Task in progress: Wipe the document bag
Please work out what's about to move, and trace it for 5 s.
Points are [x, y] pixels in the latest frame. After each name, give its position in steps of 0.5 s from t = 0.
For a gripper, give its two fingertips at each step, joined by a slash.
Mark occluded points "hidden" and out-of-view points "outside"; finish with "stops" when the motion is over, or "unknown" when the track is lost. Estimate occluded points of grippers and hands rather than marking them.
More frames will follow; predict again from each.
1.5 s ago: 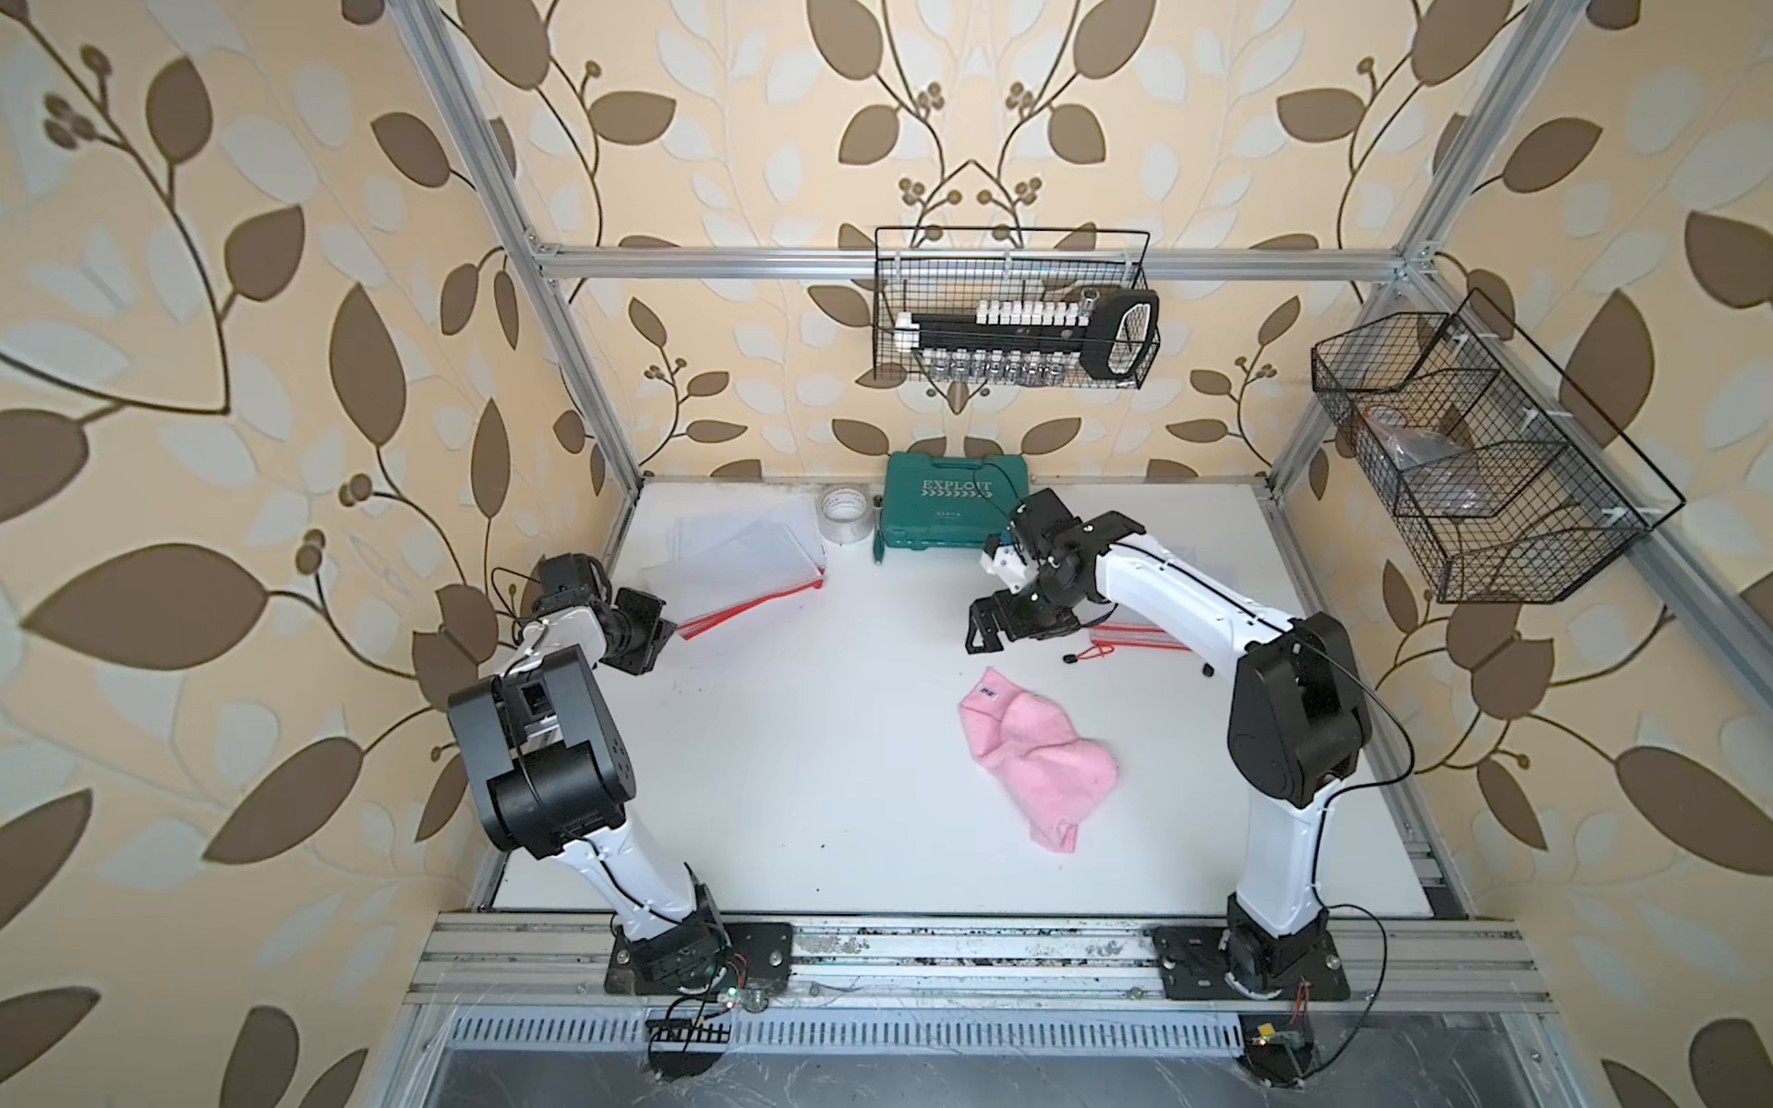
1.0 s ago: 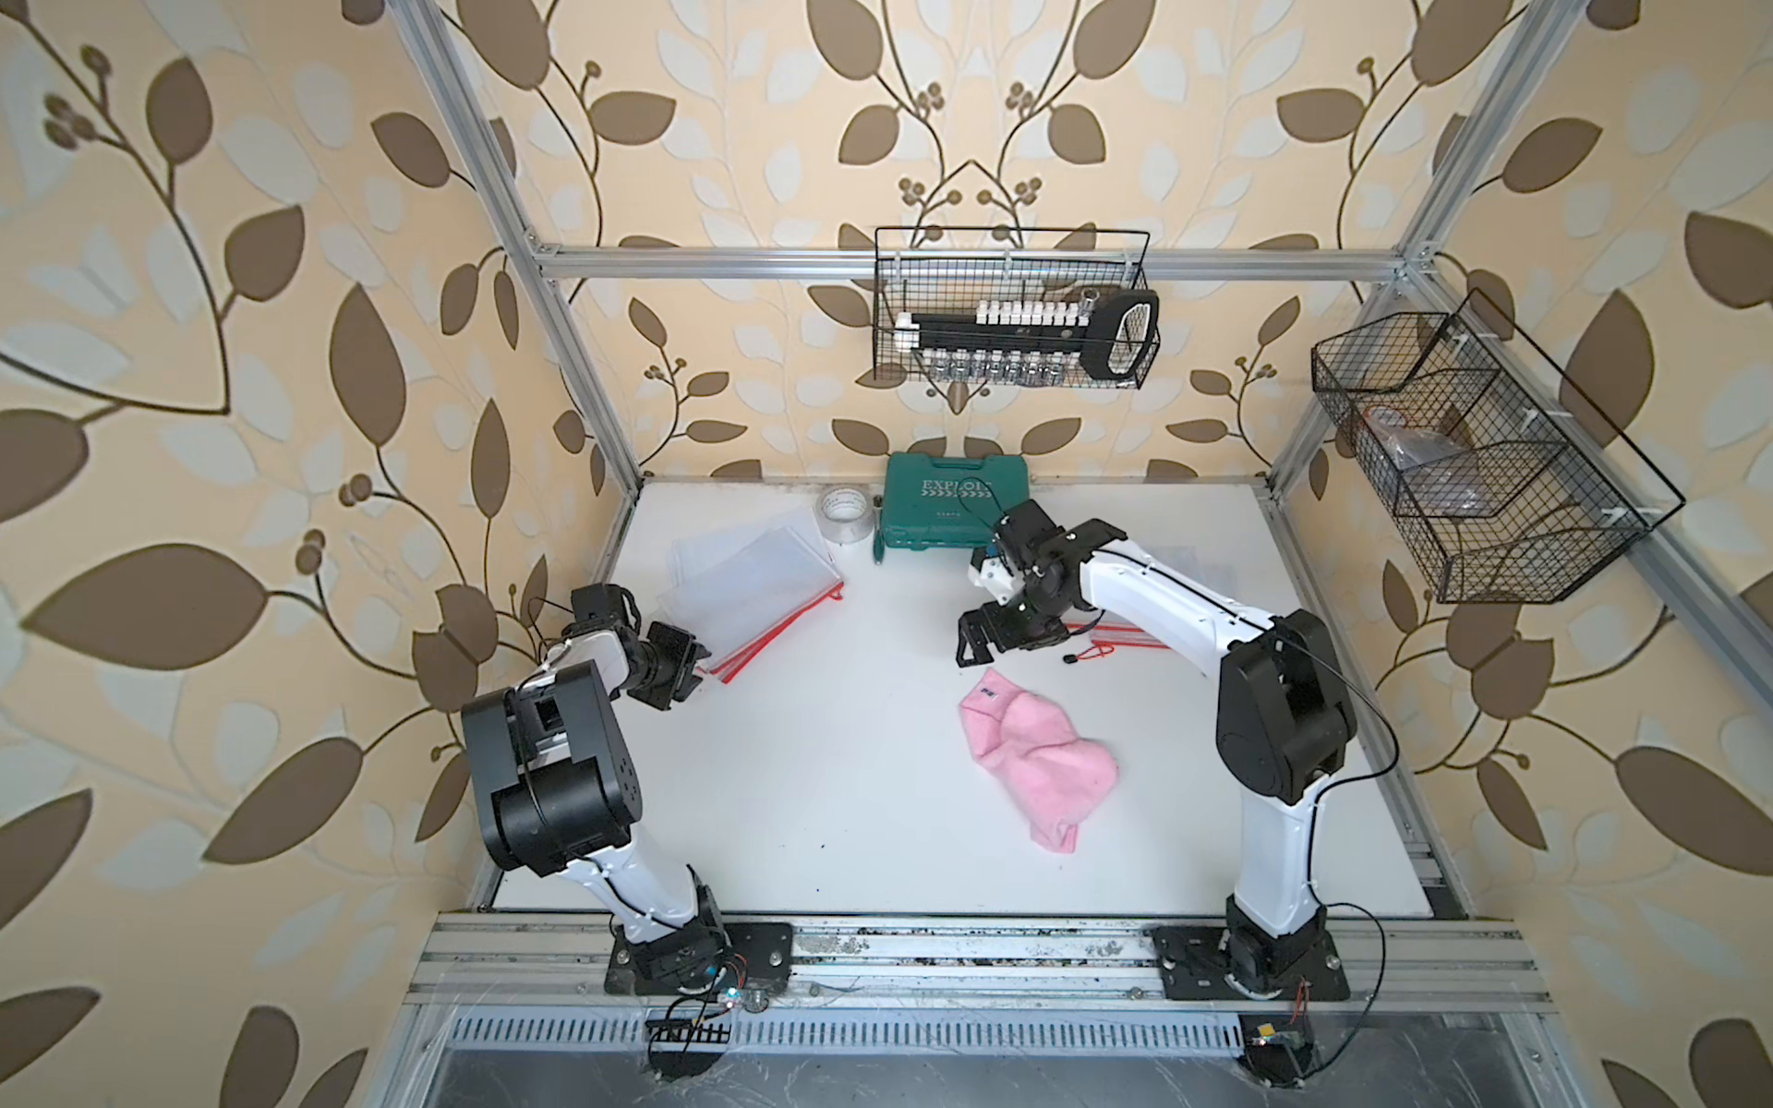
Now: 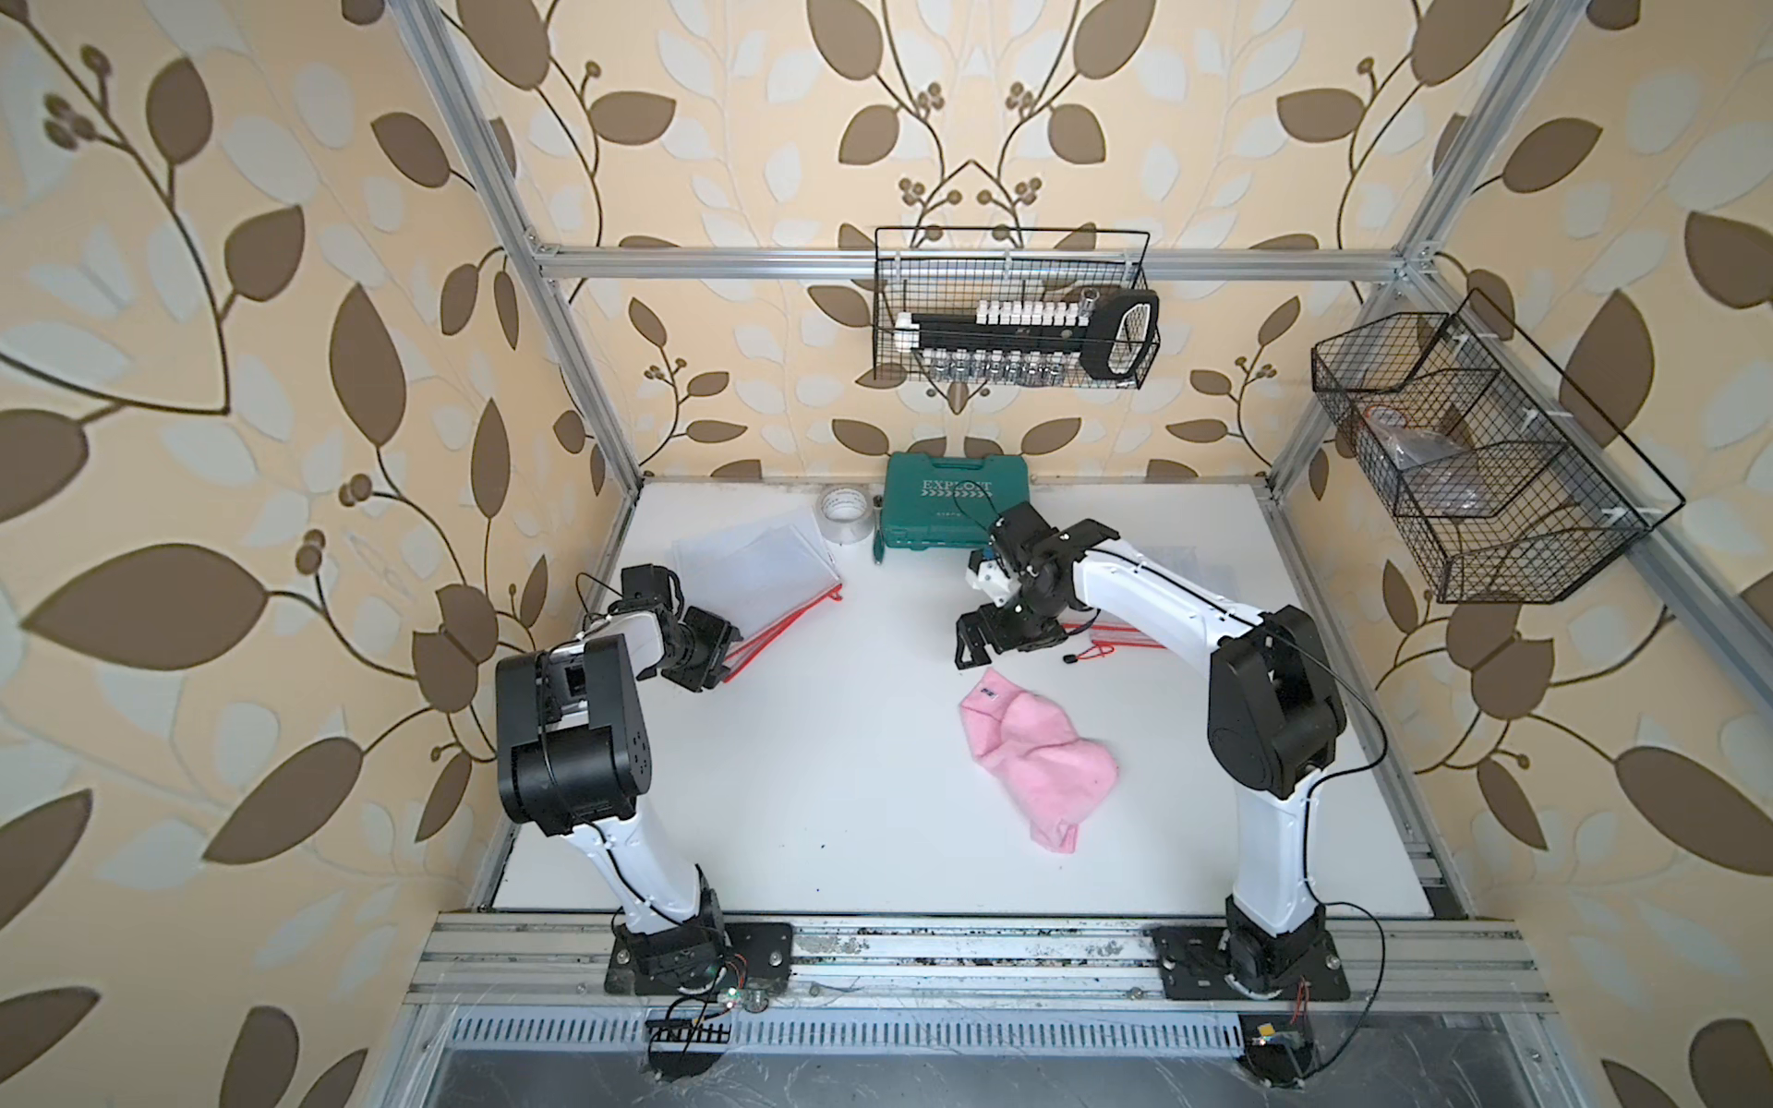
translucent document bag with red zipper: [756, 596] [757, 590] [758, 584] [759, 579] [759, 579] [759, 579] [759, 578] [766, 570] [773, 565] [776, 567] [787, 623]
robot's left gripper: [729, 665]/[740, 638] [721, 657]/[733, 632] [729, 635]/[729, 635] [723, 637]/[723, 637] [660, 597]/[678, 576] [664, 608]/[683, 590] [672, 602]/[692, 585] [688, 590]/[697, 583] [702, 584]/[702, 584] [717, 591]/[717, 591] [793, 685]/[793, 685]

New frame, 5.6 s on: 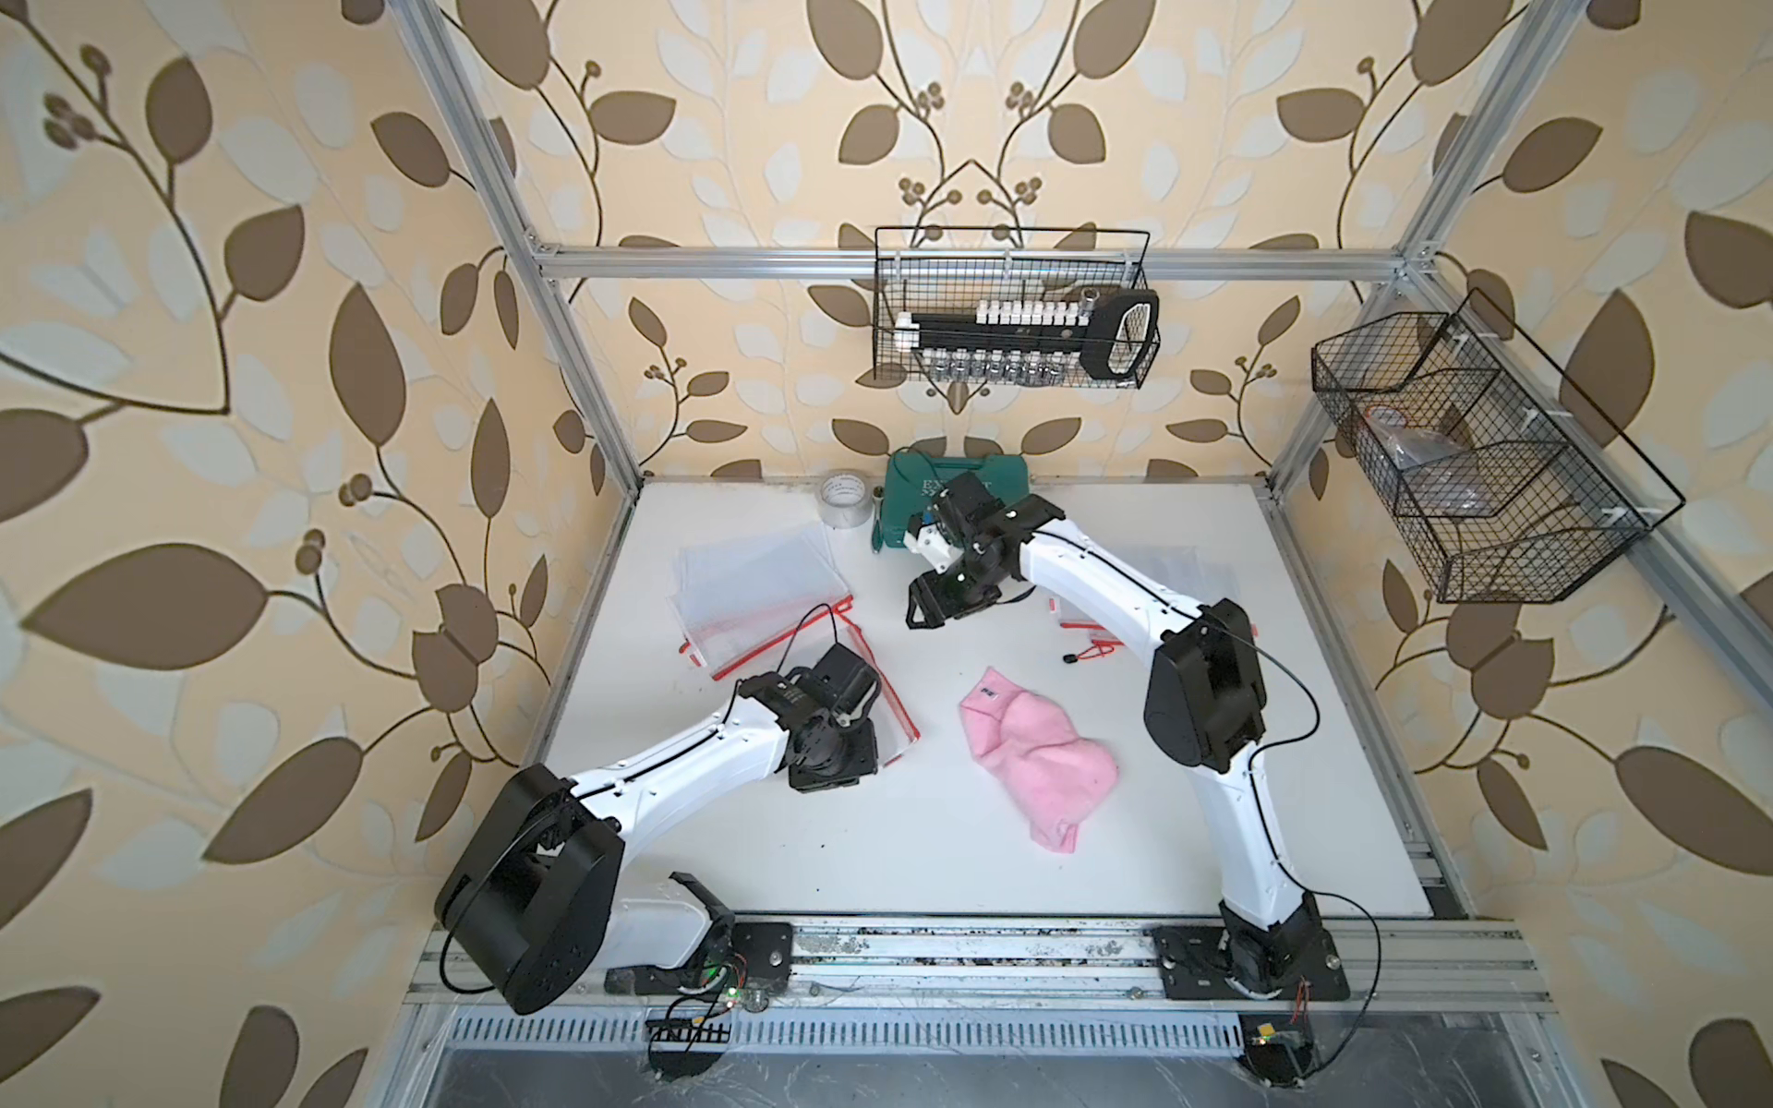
translucent document bag with red zipper: [834, 712] [829, 709] [824, 706] [814, 687] [787, 604] [872, 651] [901, 677] [901, 687] [906, 698] [909, 715] [911, 742]
pink cloth: [1039, 756] [1039, 756] [1039, 756] [1039, 756] [1039, 756] [1039, 756] [1039, 756] [1040, 737] [1043, 706] [1036, 695] [1013, 714]
robot's left gripper: [854, 771]/[854, 771] [839, 788]/[839, 788] [829, 787]/[829, 787] [803, 750]/[825, 744] [736, 708]/[767, 689] [779, 703]/[808, 688] [810, 707]/[839, 694] [872, 726]/[899, 715] [884, 736]/[910, 729] [880, 784]/[893, 783] [863, 809]/[867, 808]
robot's right gripper: [911, 622]/[944, 610] [858, 683]/[902, 667] [856, 717]/[892, 714] [849, 685]/[850, 685] [833, 615]/[835, 615] [949, 664]/[951, 665] [919, 669]/[982, 689] [1001, 757]/[1066, 734] [1071, 765]/[1075, 764] [960, 672]/[963, 672] [932, 723]/[934, 722]

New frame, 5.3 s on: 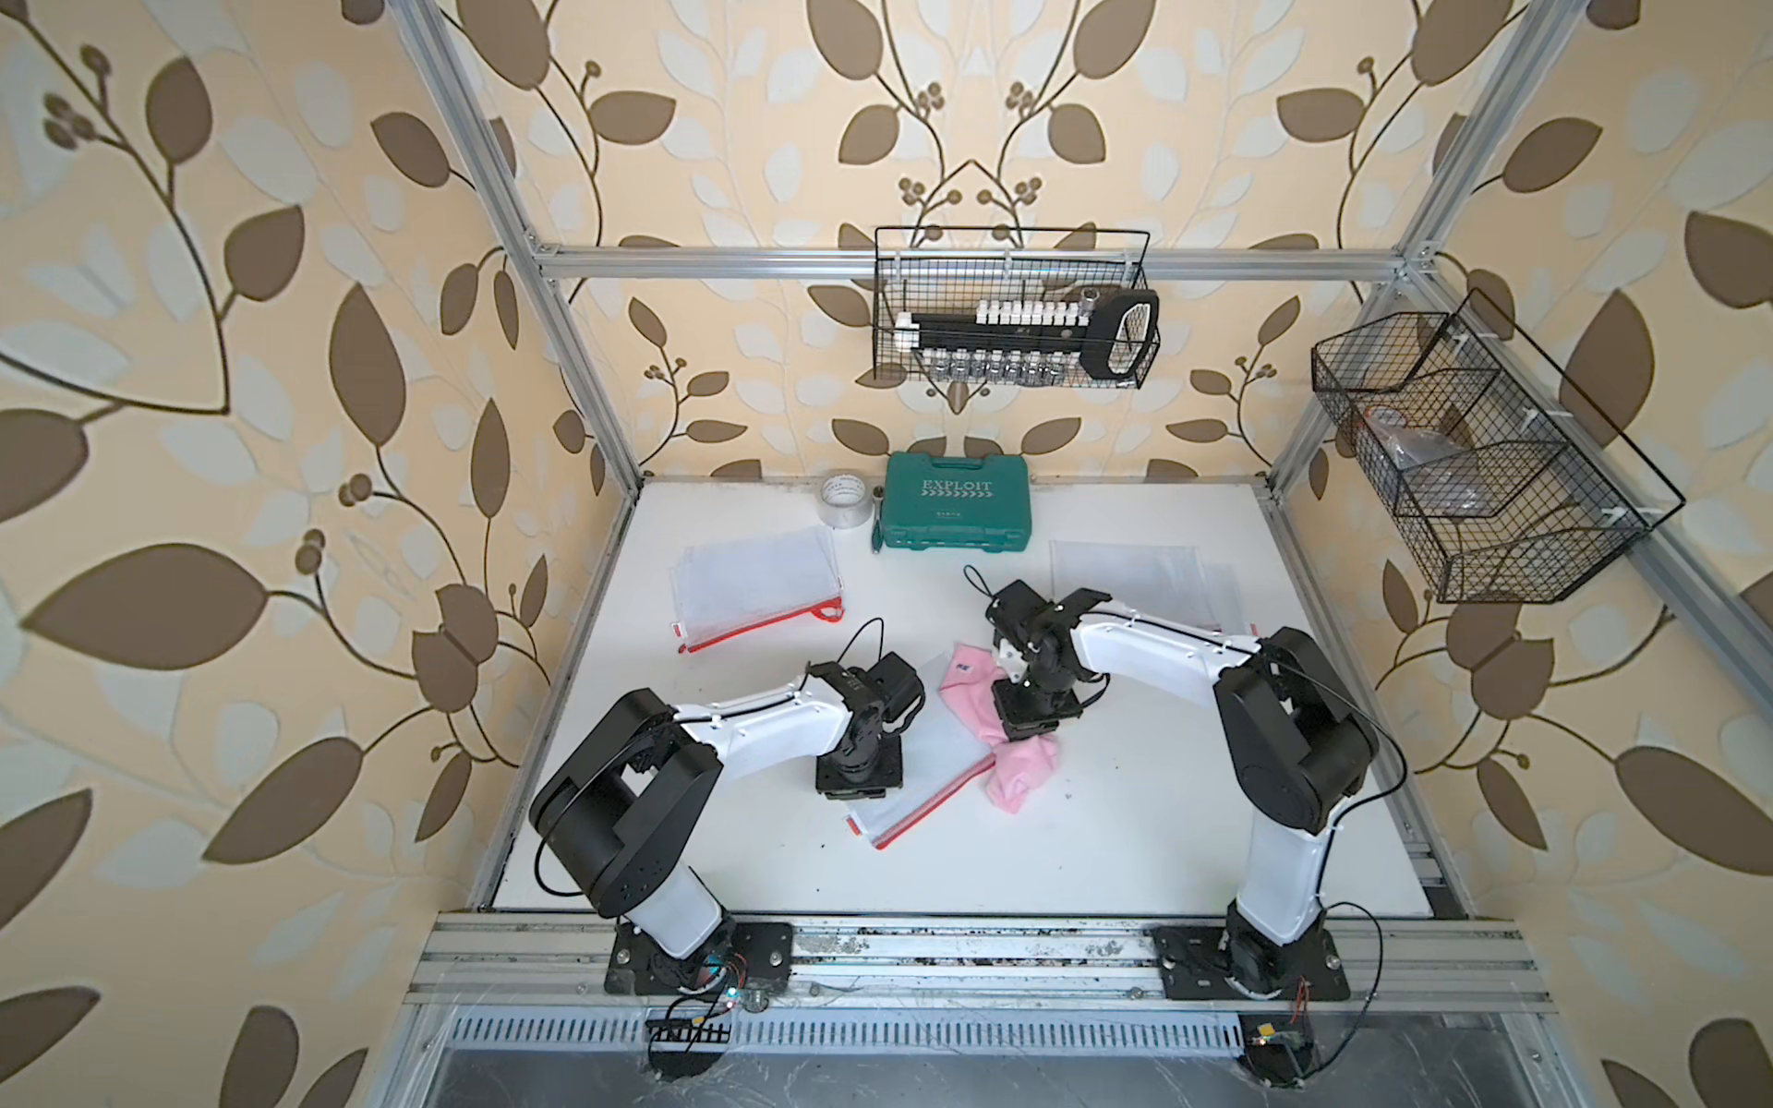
translucent document bag with red zipper: [911, 759] [924, 752] [930, 748] [928, 747] [927, 745] [924, 744] [922, 743] [922, 741] [909, 729] [817, 688] [931, 637]
pink cloth: [1000, 726] [950, 736] [949, 737] [1001, 719] [982, 722] [958, 735] [994, 711] [995, 708] [1000, 707] [1025, 702] [1064, 694]
robot's left gripper: [865, 792]/[873, 791] [867, 773]/[874, 773] [867, 772]/[873, 772] [866, 769]/[872, 769] [858, 769]/[864, 768] [857, 767]/[863, 766] [824, 744]/[854, 734] [839, 747]/[863, 730] [868, 728]/[878, 719] [778, 649]/[778, 649] [805, 624]/[805, 624]
robot's right gripper: [1014, 737]/[1017, 736] [923, 692]/[926, 692] [995, 722]/[998, 722] [914, 755]/[916, 754] [1025, 701]/[1028, 700] [1007, 719]/[1009, 718] [1012, 725]/[1015, 724] [1013, 724]/[1016, 724] [1010, 727]/[1012, 727] [1035, 707]/[1037, 707] [1070, 698]/[1074, 699]

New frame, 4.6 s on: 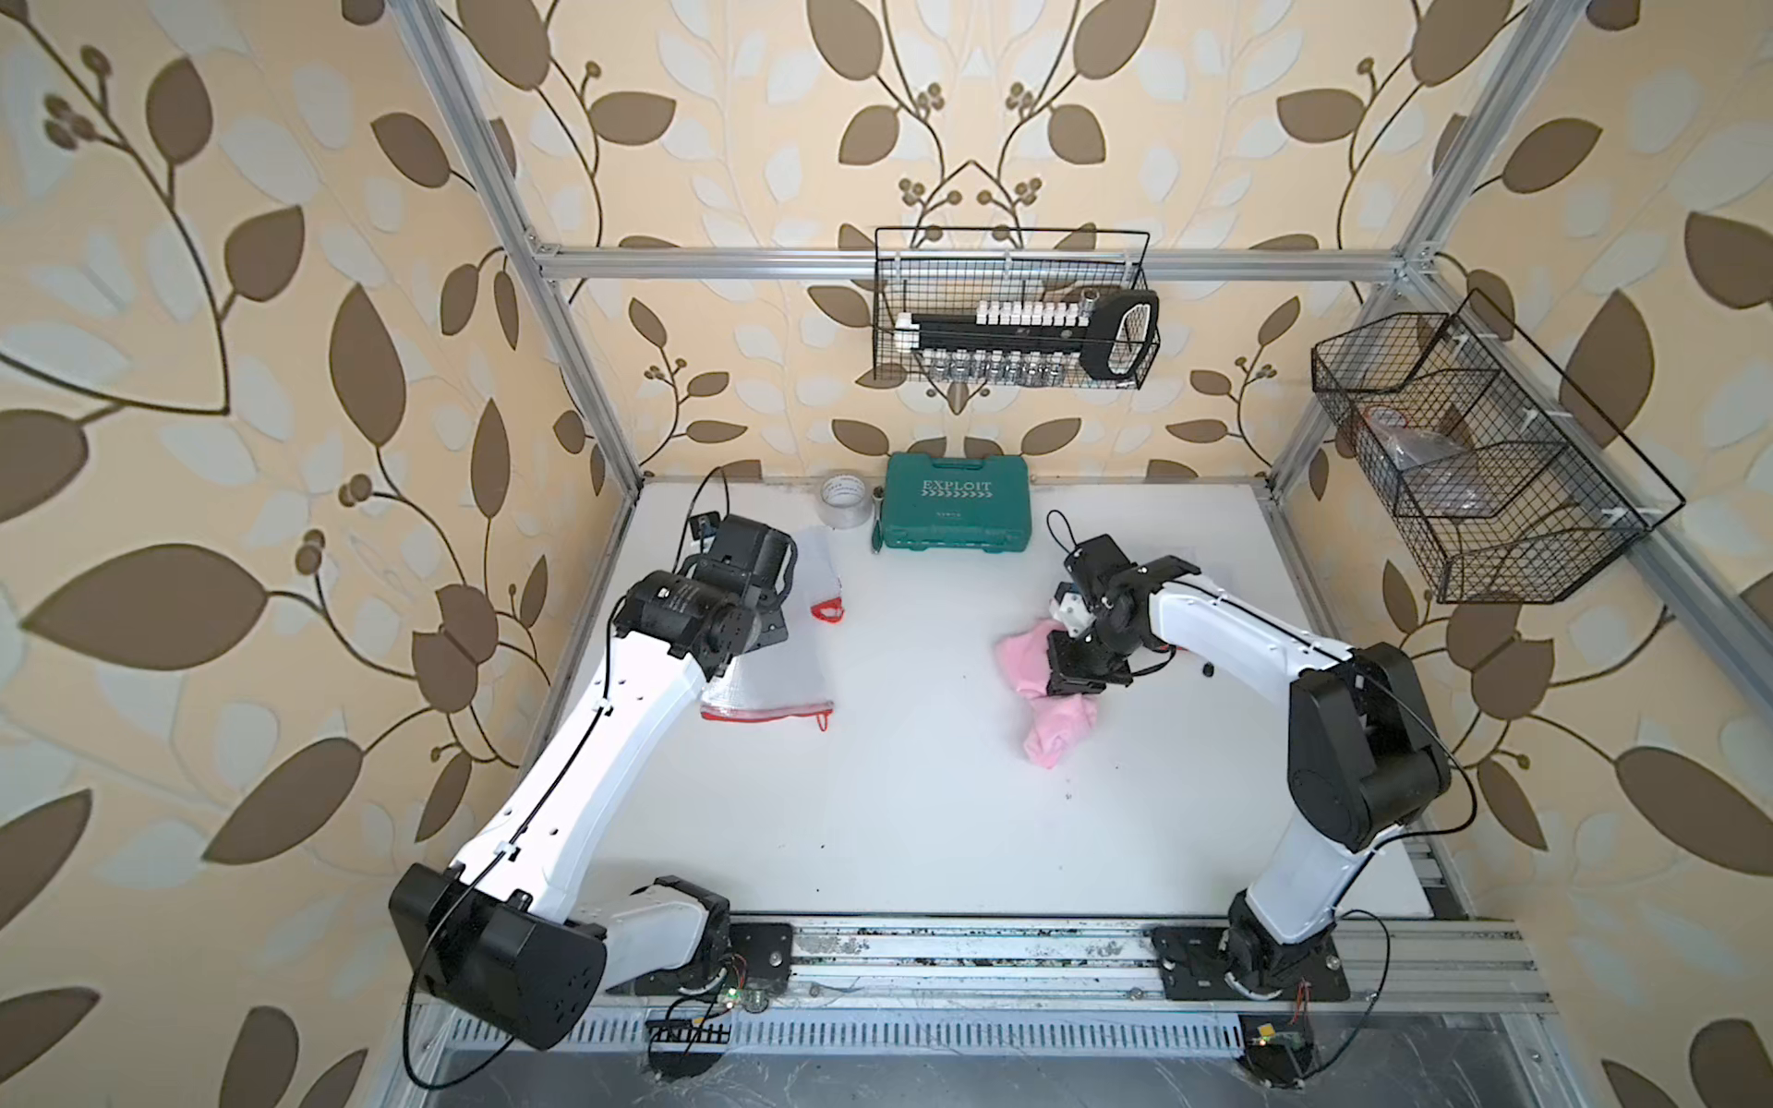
translucent document bag with red zipper: [767, 659] [971, 634] [906, 669] [841, 703] [818, 715] [844, 717] [883, 721] [923, 725] [931, 726] stops
pink cloth: [1044, 690] [1066, 695] [1024, 693] [981, 690] [909, 708] [909, 718] [952, 719] [995, 720] [1006, 712] [1016, 697] [964, 735]
robot's left gripper: [740, 622]/[740, 622] [865, 665]/[865, 665] [930, 715]/[959, 724] [827, 673]/[857, 663] [788, 682]/[815, 669] [804, 722]/[831, 708] [858, 742]/[881, 733] [880, 711]/[900, 704] [887, 737]/[888, 736] stops
robot's right gripper: [1052, 692]/[1055, 692] [1079, 699]/[1082, 700] [1085, 692]/[1088, 692] [983, 692]/[986, 691] [886, 691]/[888, 690] [959, 730]/[961, 729] [1016, 725]/[1018, 723] [1015, 725]/[1017, 724] [983, 703]/[985, 702] [938, 719]/[941, 719] [940, 745]/[943, 744]

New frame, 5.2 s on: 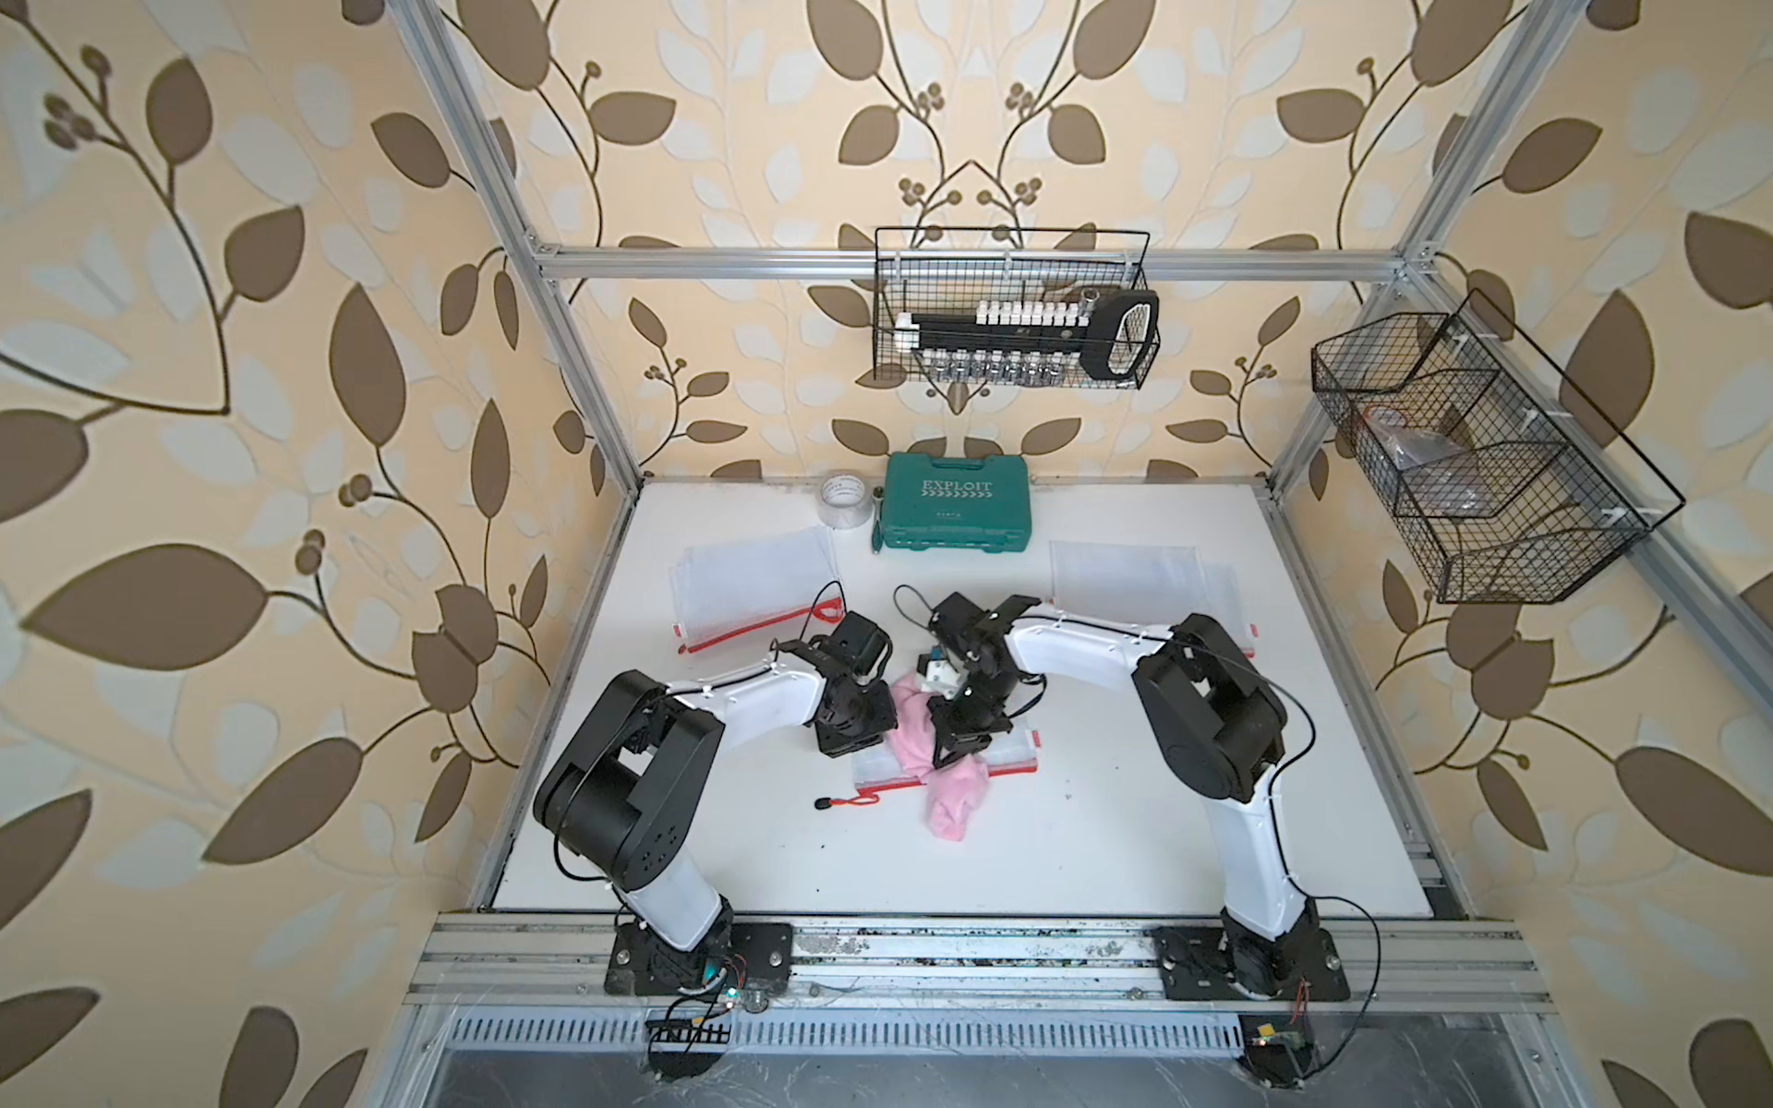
translucent document bag with red zipper: [939, 726] [936, 720] [929, 725] [911, 726] [897, 727] stops
pink cloth: [936, 756] [1017, 706] [1024, 723] [1067, 748] [1099, 763] [1091, 759] [1080, 765] stops
robot's left gripper: [877, 738]/[877, 738] [877, 738]/[877, 738] [869, 740]/[869, 740] [843, 739]/[843, 739] [830, 745]/[830, 745] [824, 745]/[838, 740] [906, 682]/[931, 673] [1016, 715]/[1039, 714] [1038, 743]/[1050, 744] [1035, 741]/[1054, 744] [978, 692]/[1005, 691]
robot's right gripper: [942, 762]/[945, 762] [1010, 696]/[1013, 696] [1010, 737]/[1013, 737] [1104, 773]/[1112, 771] [1081, 738]/[1155, 729] [1066, 726]/[1138, 717] [1047, 728]/[1117, 725] [1044, 723]/[1112, 727] [1057, 711]/[1126, 718] [1112, 658]/[1189, 669] [1050, 672]/[1086, 677]

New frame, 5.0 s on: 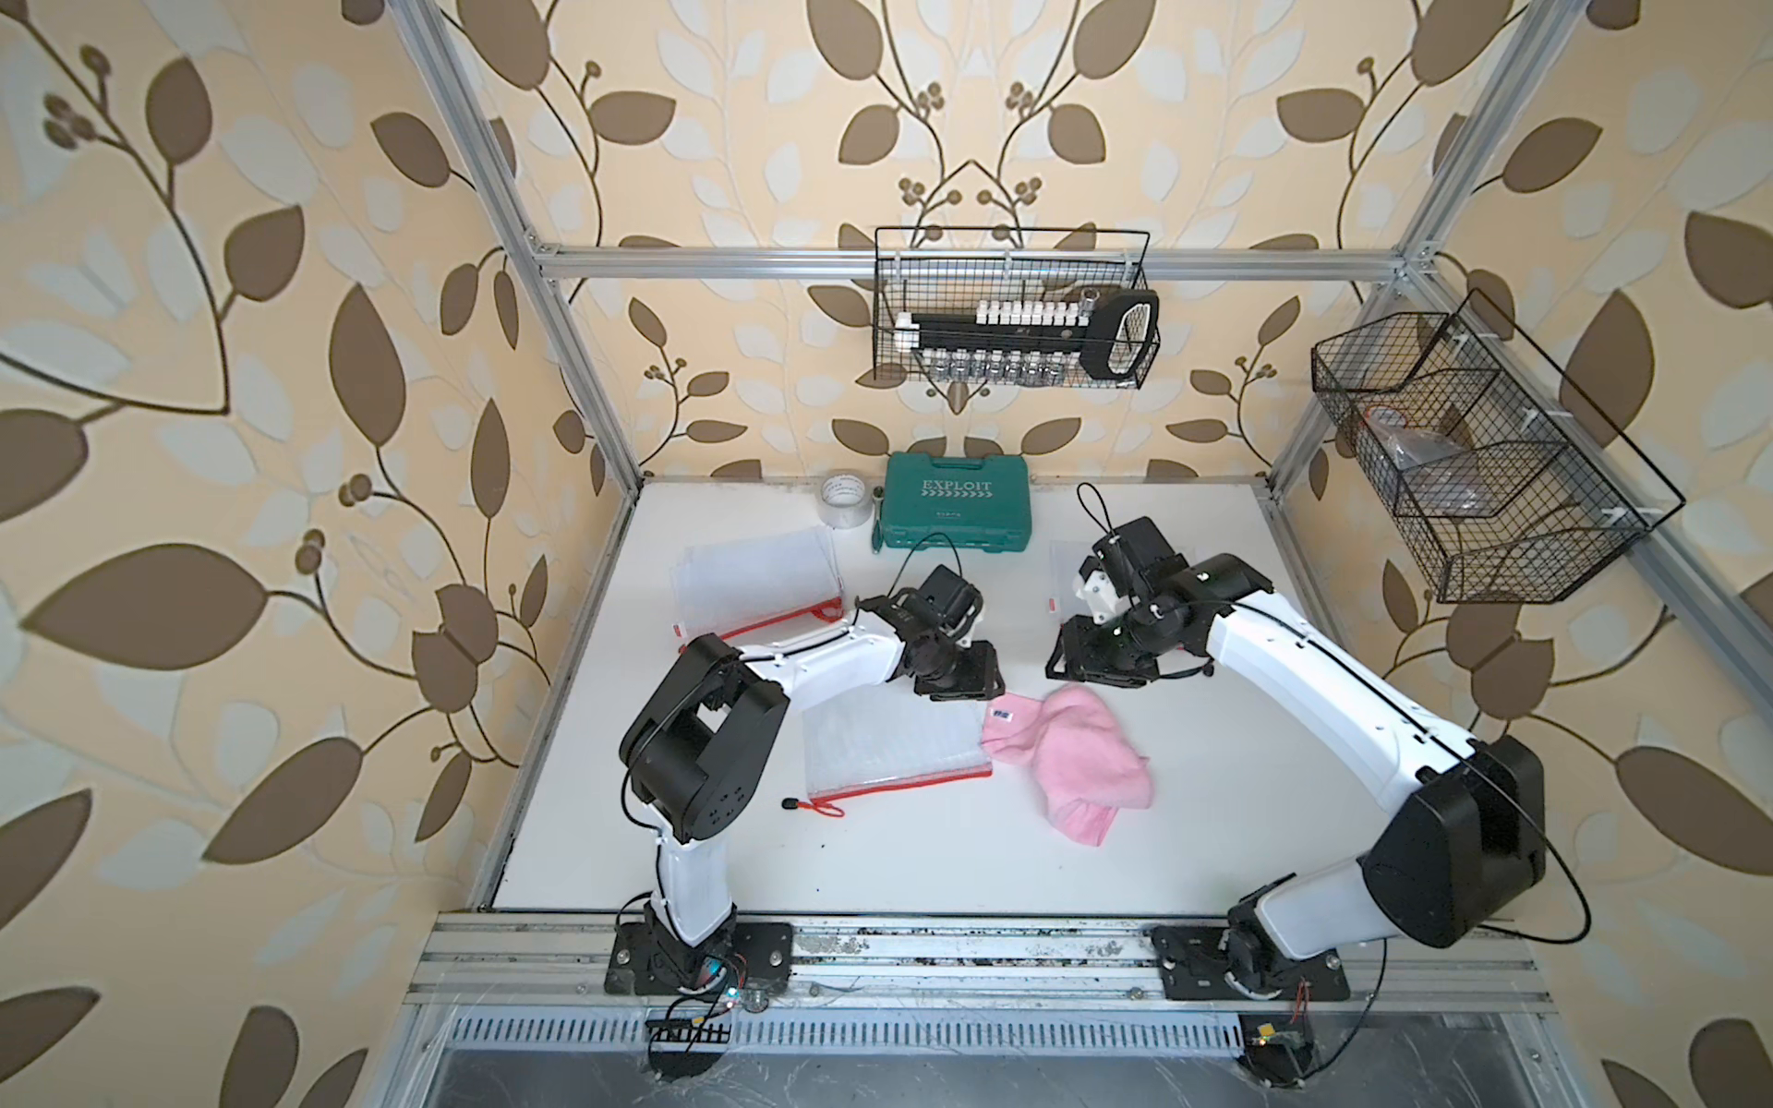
translucent document bag with red zipper: [895, 729] [895, 729] [895, 726] [890, 726] [991, 640] [1107, 573] [1125, 573] [1126, 570] [1132, 565] [1134, 575] [1092, 605]
robot's left gripper: [978, 692]/[1005, 691] [881, 733]/[905, 727] [876, 732]/[901, 725] [876, 731]/[900, 724] [821, 685]/[847, 673] [815, 682]/[843, 671] [808, 680]/[836, 669] stops
robot's right gripper: [1050, 672]/[1086, 677] [955, 672]/[984, 675] [937, 692]/[968, 696] [935, 708]/[943, 709] [961, 614]/[963, 614] [1154, 562]/[1157, 562] [1171, 554]/[1174, 553] [1164, 574]/[1166, 573] [1180, 554]/[1183, 552] [1168, 559]/[1170, 558] [1152, 568]/[1186, 544]

